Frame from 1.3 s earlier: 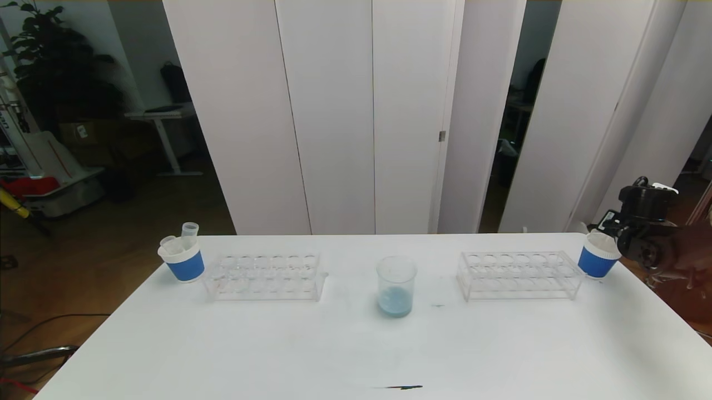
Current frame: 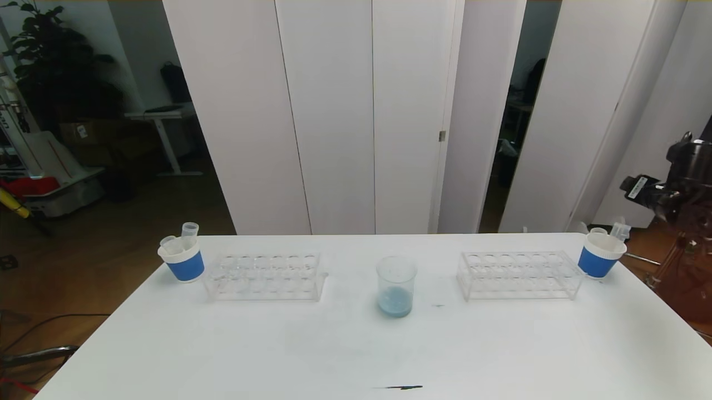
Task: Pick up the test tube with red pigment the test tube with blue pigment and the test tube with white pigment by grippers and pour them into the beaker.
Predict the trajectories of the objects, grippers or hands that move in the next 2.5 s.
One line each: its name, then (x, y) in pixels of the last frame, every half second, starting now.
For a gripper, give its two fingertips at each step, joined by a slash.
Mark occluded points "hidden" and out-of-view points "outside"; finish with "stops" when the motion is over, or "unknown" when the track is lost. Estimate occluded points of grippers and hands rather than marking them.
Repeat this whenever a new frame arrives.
right gripper: (686, 134)/(711, 142) (661, 144)/(688, 152) outside outside outside outside

